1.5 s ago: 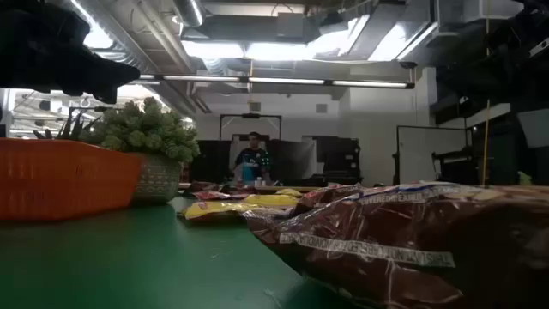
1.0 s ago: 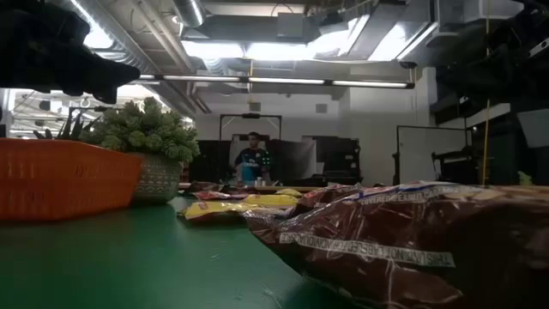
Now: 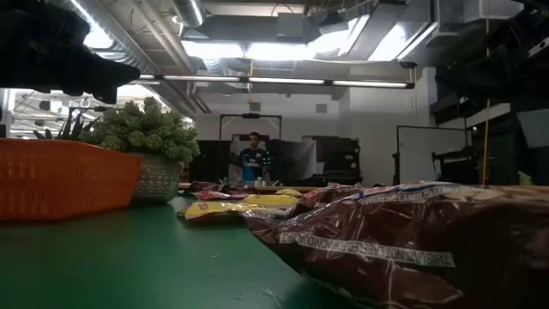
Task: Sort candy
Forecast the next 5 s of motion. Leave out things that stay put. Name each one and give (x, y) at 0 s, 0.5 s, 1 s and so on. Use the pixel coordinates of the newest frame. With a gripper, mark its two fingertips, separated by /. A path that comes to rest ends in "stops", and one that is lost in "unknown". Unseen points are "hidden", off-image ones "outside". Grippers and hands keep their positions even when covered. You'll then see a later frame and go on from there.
robot's left gripper: (136, 72)/(135, 71) (137, 72)/(135, 71) (137, 71)/(135, 70) (137, 71)/(135, 70) (137, 71)/(135, 70) (137, 71)/(135, 70) (137, 71)/(135, 70) (137, 71)/(135, 70) (137, 62)/(136, 61) (143, 51)/(139, 46) (144, 52)/(139, 46)
robot's right gripper: (436, 82)/(436, 82) (436, 68)/(435, 69) (430, 34)/(424, 54) (421, 83)/(435, 87) (421, 152)/(432, 153) (438, 195)/(444, 193) (441, 195)/(443, 196) (457, 196)/(457, 197) (452, 189)/(452, 189) (385, 154)/(385, 154) (311, 91)/(311, 91)

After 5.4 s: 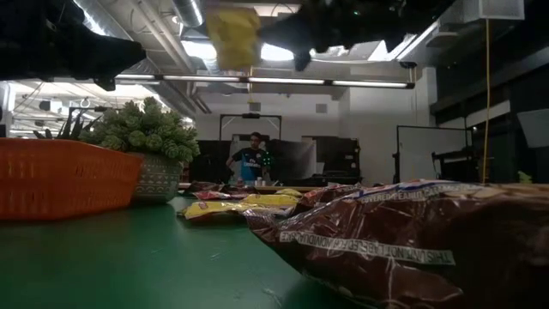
yellow candy packet: (233, 38) (152, 46) (104, 79) (97, 152) (96, 168) stops
yellow candy packet: (271, 202) (271, 202) (271, 202) (271, 202) (271, 202) (271, 202) (271, 202) (273, 201) (278, 199) (270, 188) (230, 145)
robot's right gripper: (255, 33)/(255, 33) (184, 34)/(184, 34) (137, 80)/(137, 81) (137, 83)/(139, 89) (186, 95)/(187, 105) (259, 163)/(258, 164) (282, 188)/(279, 186) (289, 206)/(285, 203) (294, 211)/(290, 208) (278, 197)/(276, 196) (254, 167)/(253, 171)

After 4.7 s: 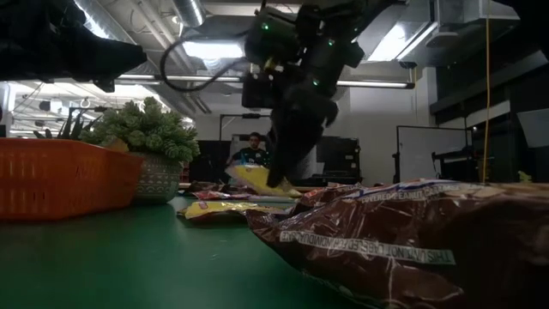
yellow candy packet: (263, 181) (207, 121) (151, 62) (97, 40) hidden hidden hidden hidden hidden hidden hidden
yellow candy packet: (228, 211) (228, 211) (228, 211) (228, 211) (228, 211) (228, 211) (228, 211) (228, 211) (228, 211) (221, 214) (217, 209)
robot's right gripper: (268, 185)/(266, 186) (236, 139)/(235, 146) (152, 54)/(154, 68) (81, 28)/(90, 44) (83, 35)/(97, 54) (107, 50)/(125, 73) (205, 129)/(203, 143) (232, 157)/(222, 166) (238, 202)/(230, 198) (233, 234)/(225, 224) (227, 230)/(222, 225)

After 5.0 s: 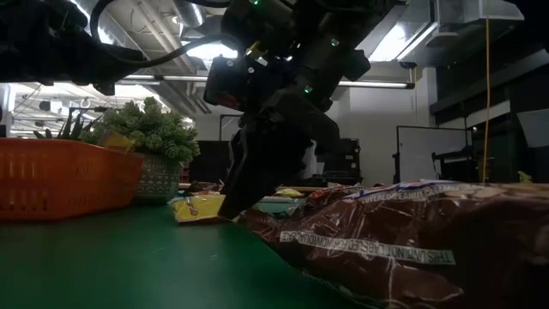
yellow candy packet: (217, 209) (181, 152) (146, 95) (72, 54) (57, 52) hidden hidden hidden hidden hidden hidden
robot's right gripper: (227, 230)/(222, 225) (212, 201)/(209, 200) (149, 97)/(152, 105) (75, 53)/(87, 63) (73, 58)/(91, 68) (120, 79)/(139, 88) (318, 145)/(297, 144) (382, 190)/(354, 182) (386, 209)/(361, 200) (390, 211)/(366, 205) (382, 209)/(374, 207)

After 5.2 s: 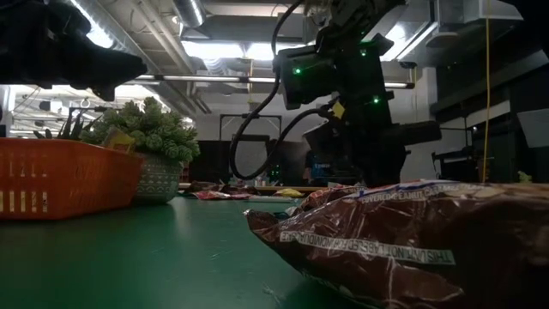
blue candy packet: hidden (364, 179) (268, 100) (189, 34) (174, 17) (174, 17) (174, 17) (172, 17) (172, 17) (175, 24) (120, 47)
robot's left gripper: (144, 66)/(139, 61) (137, 46)/(126, 34) (131, 31)/(111, 18) (117, 4)/outside outside outside outside outside outside outside (150, 26)/(147, 23)
robot's right gripper: (384, 210)/(382, 210) (372, 193)/(372, 193) (258, 109)/(258, 110) (189, 58)/(189, 59) (175, 41)/(175, 42) (175, 41)/(175, 43) (174, 39)/(174, 40) (174, 39)/(174, 40) (173, 36)/(174, 41) (199, 38)/(206, 62) (273, 95)/(274, 109)

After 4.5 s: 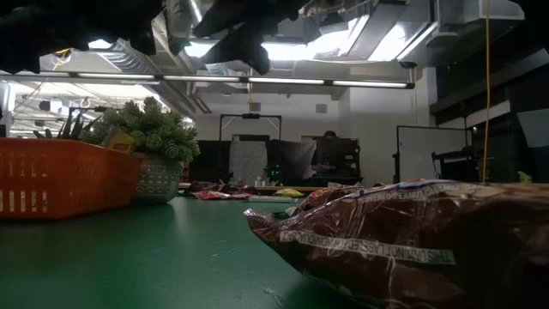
blue candy packet: (175, 24) (120, 47) (64, 70) (9, 93) hidden hidden hidden hidden hidden hidden hidden
brown wrapped candy bar: (336, 203) (336, 203) (336, 203) (336, 203) (336, 203) (336, 203) (336, 203) (326, 204) (314, 205) (300, 205) (287, 206)
robot's left gripper: outside (150, 26)/(147, 23) (86, 42)/(84, 38) outside outside (16, 113)/(8, 95) (21, 115)/(13, 97) (22, 115)/(15, 98) (24, 116)/(17, 98) (27, 116)/(21, 100) (29, 117)/(23, 100)
robot's right gripper: (199, 38)/(206, 62) (273, 95)/(274, 109) (273, 98)/(275, 111) (285, 102)/(287, 115) (283, 91)/(282, 100) (350, 163)/(339, 161) (388, 181)/(375, 189) (376, 209)/(365, 209) (369, 211)/(369, 211) (336, 204)/(336, 204) (323, 200)/(323, 200)

